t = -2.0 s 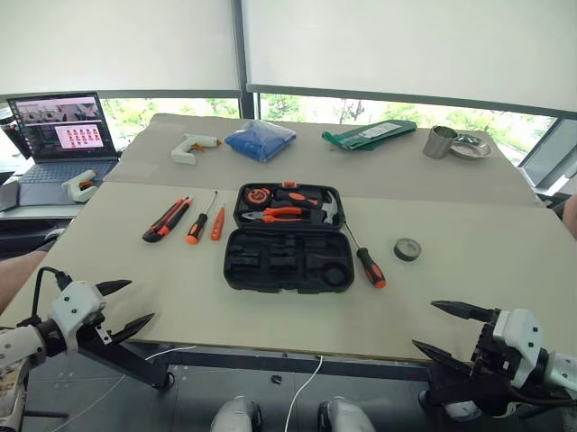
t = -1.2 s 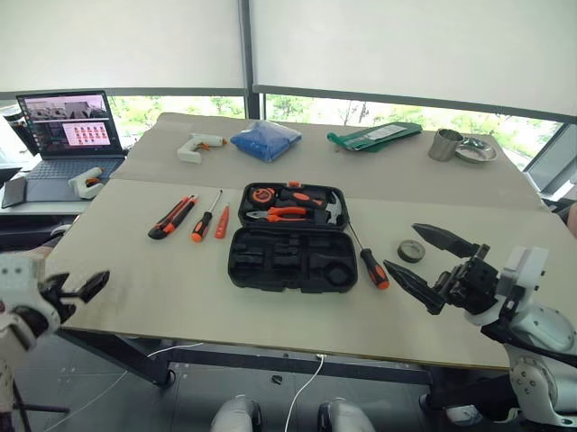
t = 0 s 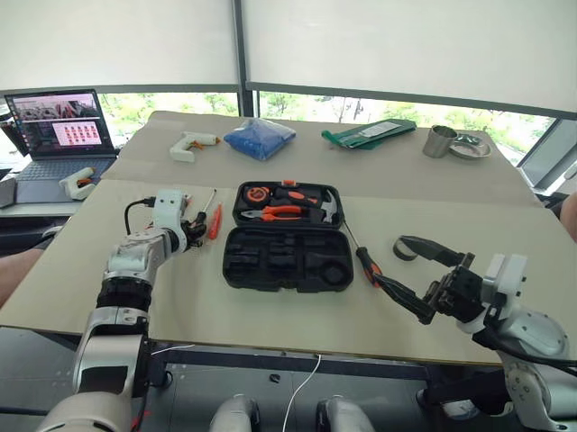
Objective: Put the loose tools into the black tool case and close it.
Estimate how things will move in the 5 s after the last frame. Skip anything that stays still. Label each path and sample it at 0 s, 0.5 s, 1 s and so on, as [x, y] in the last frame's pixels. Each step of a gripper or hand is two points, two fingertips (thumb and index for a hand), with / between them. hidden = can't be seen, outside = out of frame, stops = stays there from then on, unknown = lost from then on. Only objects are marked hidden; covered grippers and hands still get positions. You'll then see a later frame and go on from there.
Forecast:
black and orange flathead screwdriver: [200, 220] [199, 216] [254, 192] [280, 228] [286, 236] [286, 236] [287, 237] [288, 237] [283, 237] stops
black and orange Phillips screwdriver: [365, 257] [365, 257] [369, 257] [369, 257] [369, 257] [369, 257] [369, 257] [369, 257] [367, 256] [369, 250] [375, 241]
black smartphone: [5, 193] [5, 193] [16, 189] [12, 187] [11, 187] [11, 187] [11, 187] [11, 187] [9, 193] stops
left gripper: [187, 222]/[206, 226] [189, 225]/[200, 227] [245, 193]/[249, 203] [268, 224]/[269, 233] [275, 230]/[275, 239] [285, 225]/[286, 234] [286, 228]/[287, 235] [285, 223]/[285, 232] [239, 242]/[240, 277] [232, 247]/[235, 287] [244, 237]/[250, 276]
right gripper: [399, 237]/[372, 274] [394, 238]/[367, 273] [402, 239]/[376, 275] [395, 232]/[373, 269] [387, 240]/[367, 276] [388, 246]/[366, 278] [396, 248]/[370, 271] [408, 253]/[378, 271] [442, 291]/[408, 307] [431, 278]/[402, 291] [406, 257]/[387, 267]

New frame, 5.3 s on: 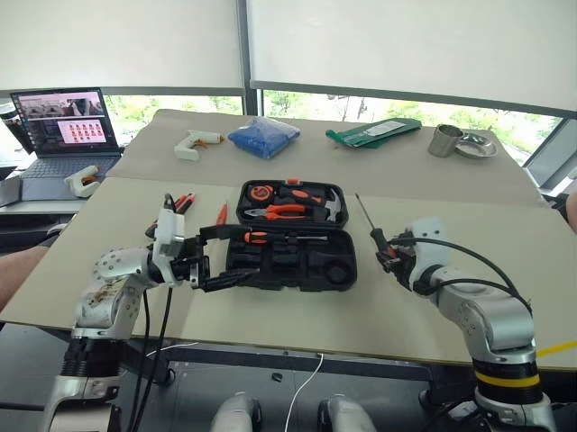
black and orange Phillips screwdriver: [378, 235] [327, 236] [298, 242] [297, 243] [299, 245] [298, 246] [297, 247] [304, 246] stops
left gripper: [252, 230]/[260, 270] [226, 219]/[244, 253] [218, 221]/[240, 250] [216, 221]/[239, 250] [213, 225]/[236, 253] [211, 226]/[235, 254] [168, 236]/[197, 255] [80, 279]/[119, 283] [173, 229]/[206, 231] [200, 220]/[226, 223] [208, 218]/[224, 220]
right gripper: [391, 245]/[379, 253] [336, 233]/[331, 246] [305, 233]/[306, 247] [305, 233]/[305, 247] [297, 236]/[298, 245] [291, 239]/[292, 245] [304, 215]/[298, 232] [365, 221]/[341, 259] [364, 194]/[342, 237] [362, 190]/[339, 233] [356, 186]/[336, 232]

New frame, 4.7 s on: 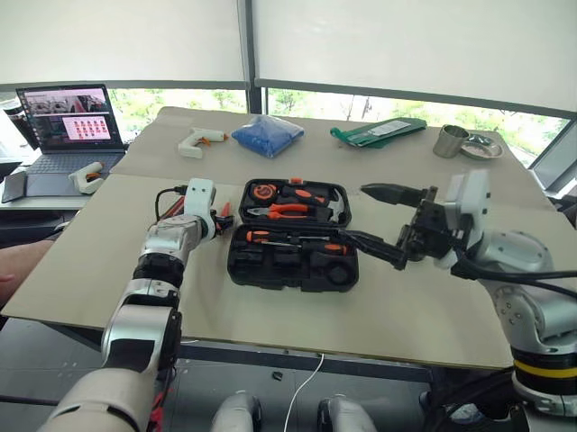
orange voltage tester pen: [223, 220] [215, 216] [271, 237] [274, 246] [267, 249] stops
black smartphone: [14, 186] [6, 188] [14, 185] [14, 185] [8, 187] [11, 185] [9, 184] [8, 183] [6, 181] [7, 178] [8, 175]
left gripper: [210, 216]/[234, 220] [206, 219]/[218, 220] [266, 234]/[265, 244] [273, 243]/[270, 252] [270, 243]/[268, 255] [272, 233]/[270, 245] [279, 235]/[278, 242] [276, 246]/[275, 251] [257, 240]/[260, 245] [209, 222]/[224, 229] [162, 205]/[187, 212]
right gripper: [361, 188]/[338, 232] [353, 185]/[335, 232] [367, 207]/[351, 247] [367, 223]/[351, 263] [368, 228]/[352, 269] [365, 227]/[349, 267] [363, 227]/[347, 266] [364, 225]/[347, 263] [362, 224]/[345, 261] [357, 223]/[338, 262] [353, 223]/[332, 263]
human hand: outside outside outside outside outside [11, 185]/[21, 189] [9, 177]/[17, 184] [11, 175]/[20, 182] [10, 175]/[18, 181] [10, 173]/[19, 178] [11, 170]/[20, 176]

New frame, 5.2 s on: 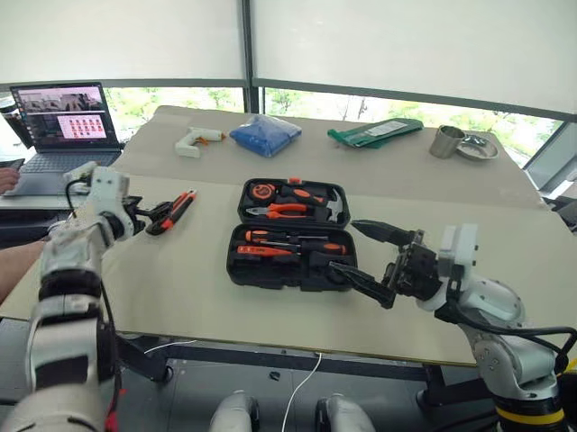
orange and black utility knife: [171, 213] [188, 209] [211, 203] [248, 225] [282, 265] [284, 267] [284, 269] [283, 271] [279, 271] stops
black smartphone: [9, 174] [7, 178] [11, 180] [13, 182] [13, 184] [13, 184] [13, 184] [13, 184] [13, 186] [15, 191] [14, 194]
left gripper: [142, 198]/[172, 205] [171, 200]/[192, 211] [196, 199]/[208, 215] [232, 221]/[235, 240] [266, 256]/[262, 275] [275, 249]/[268, 278] [284, 243]/[277, 277] [289, 255]/[287, 267] [282, 251]/[281, 259] [270, 239]/[270, 250] [244, 225]/[252, 250]
right gripper: [351, 222]/[329, 263] [357, 228]/[337, 269] [366, 236]/[347, 279] [371, 245]/[354, 289] [371, 252]/[354, 297] [371, 254]/[353, 298] [370, 253]/[353, 296] [369, 251]/[352, 293] [378, 252]/[360, 291] [394, 254]/[375, 289] [432, 254]/[402, 278]
human hand: [11, 169]/[20, 175] [11, 173]/[20, 178] [18, 173]/[28, 179] [22, 174]/[32, 179] outside outside outside outside outside outside outside

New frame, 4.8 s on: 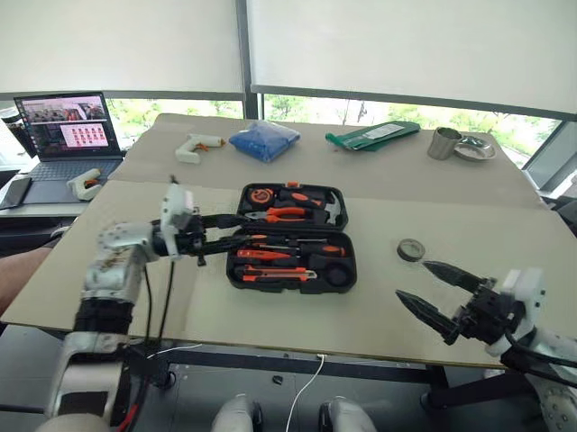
black tool case: [293, 237] [293, 237] [293, 237] [293, 237] [293, 237] [294, 237] [297, 239] [298, 238] [294, 239] [302, 251] [310, 260]
black and orange flathead screwdriver: [285, 237] [285, 237] [285, 237] [285, 237] [285, 237] [285, 237] [288, 239] [288, 239] [284, 241] [292, 251] [300, 260]
black and orange Phillips screwdriver: [304, 246] [304, 246] [304, 246] [304, 246] [304, 246] [305, 246] [309, 247] [309, 246] [305, 248] [314, 261] [322, 272]
orange voltage tester pen: [265, 254] [265, 254] [265, 254] [265, 254] [265, 254] [266, 254] [270, 255] [270, 255] [266, 257] [273, 267] [279, 276]
orange and black utility knife: [275, 273] [275, 273] [275, 273] [275, 273] [275, 273] [276, 273] [282, 274] [282, 273] [278, 275] [284, 288] [290, 299]
roll of black tape: [413, 249] [406, 247] [411, 247] [386, 254] [360, 261] [346, 266] [345, 270] [344, 271] [341, 274] [350, 292] [358, 305]
left gripper: [250, 219]/[258, 239] [234, 235]/[243, 268] [252, 234]/[261, 267] [249, 241]/[258, 276] [247, 248]/[255, 284] [243, 256]/[250, 293] [231, 252]/[241, 286] [203, 221]/[222, 240] [236, 225]/[240, 228] [247, 234]/[248, 239] [255, 241]/[255, 246]
right gripper: [423, 263]/[396, 291] [446, 240]/[411, 259] [398, 226]/[380, 256] [375, 238]/[362, 263] [353, 249]/[343, 269] [340, 257]/[334, 275] [342, 250]/[337, 271] [353, 225]/[338, 237] [357, 232]/[354, 236] [359, 246]/[359, 252] [366, 256]/[366, 263]

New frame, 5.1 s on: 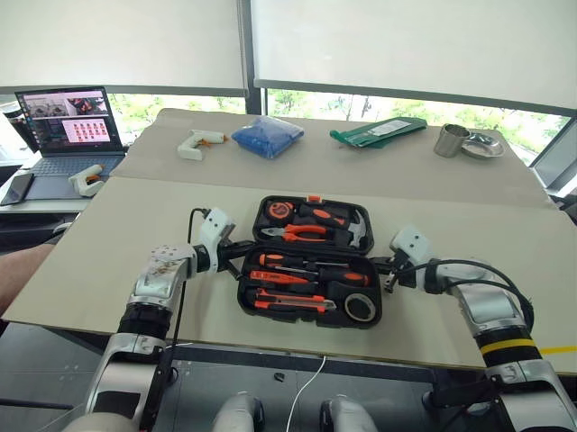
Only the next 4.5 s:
black tool case: [311, 262] [313, 264] [313, 265] [312, 266] [311, 252] [308, 253] [307, 283] [310, 279] [308, 265] [307, 259]
roll of black tape: [360, 308] [364, 310] [364, 310] [365, 311] [363, 296] [353, 302] hidden hidden hidden hidden
left gripper: [256, 242]/[256, 247] [259, 237]/[259, 242] [260, 228]/[260, 234] [261, 220]/[261, 225] [254, 212]/[254, 218] [240, 215]/[244, 223] [217, 249]/[225, 262] [221, 230]/[227, 241] [245, 237]/[246, 245] [234, 236]/[235, 239]
right gripper: [368, 258]/[368, 265] [367, 253]/[367, 259] [364, 245]/[363, 251] [362, 238]/[360, 243] [362, 229]/[362, 234] [374, 235]/[372, 243] [390, 284]/[383, 298] [391, 307]/[383, 319] [357, 284]/[355, 289] [377, 269]/[375, 272]

